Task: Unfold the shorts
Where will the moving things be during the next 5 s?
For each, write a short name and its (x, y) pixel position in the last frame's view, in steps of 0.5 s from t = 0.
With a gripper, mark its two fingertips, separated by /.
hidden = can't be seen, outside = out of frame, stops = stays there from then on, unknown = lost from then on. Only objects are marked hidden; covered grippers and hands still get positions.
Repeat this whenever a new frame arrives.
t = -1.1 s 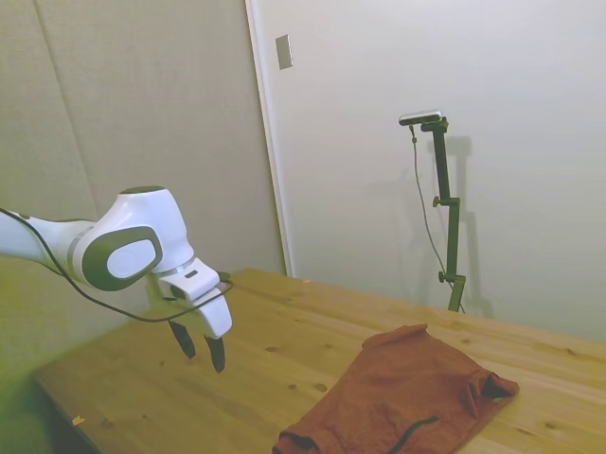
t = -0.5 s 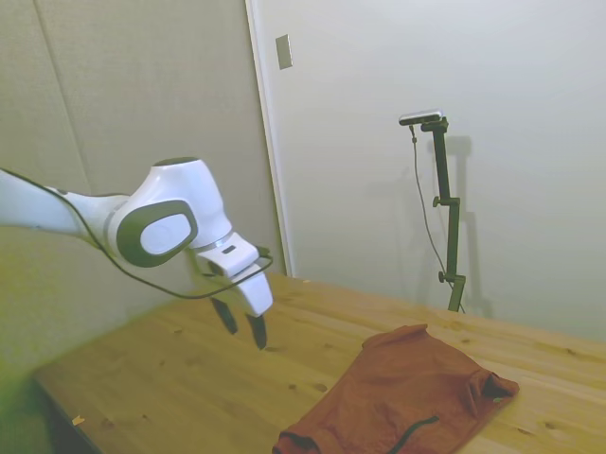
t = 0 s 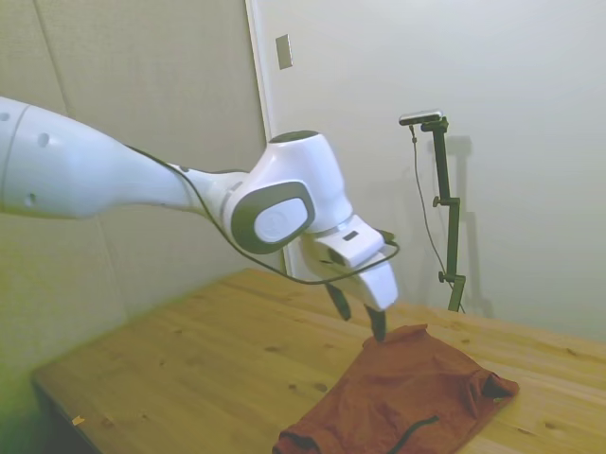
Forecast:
rust-red shorts: (396, 403) (396, 403) (396, 403) (396, 403) (396, 403) (396, 403) (397, 402) (401, 394) (390, 388) (379, 382) (379, 383)
gripper: (387, 338)/(357, 317) (476, 362)/(441, 332) (503, 388)/(470, 354) (484, 398)/(455, 364) (475, 393)/(455, 368) (466, 389)/(459, 380) (462, 375)/(462, 375) (403, 306)/(403, 306) (323, 280)/(323, 280) (303, 297)/(303, 297) (299, 290)/(295, 289)

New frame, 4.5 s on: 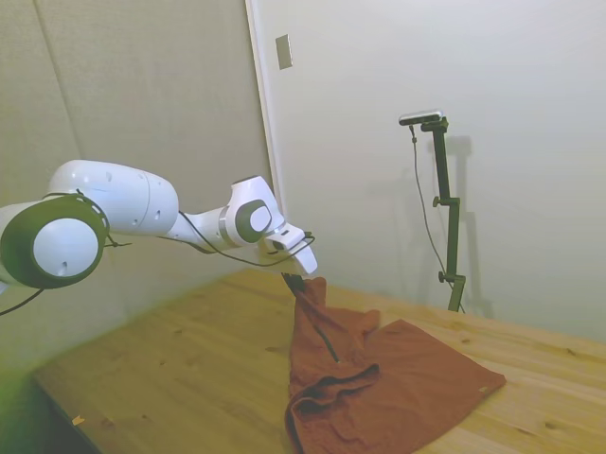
rust-red shorts: (379, 382) (379, 383) (379, 384) (380, 385) (380, 385) (380, 385) (380, 385) (380, 385) (381, 385) (378, 383) (363, 381)
gripper: (303, 297)/(303, 297) (299, 290)/(295, 289) (315, 286)/(300, 285) (360, 327)/(324, 323) (379, 361)/(341, 353) (387, 371)/(348, 362) (385, 372)/(352, 364) (377, 373)/(362, 369) (373, 368)/(370, 367) (333, 335)/(333, 335) (245, 329)/(245, 329)

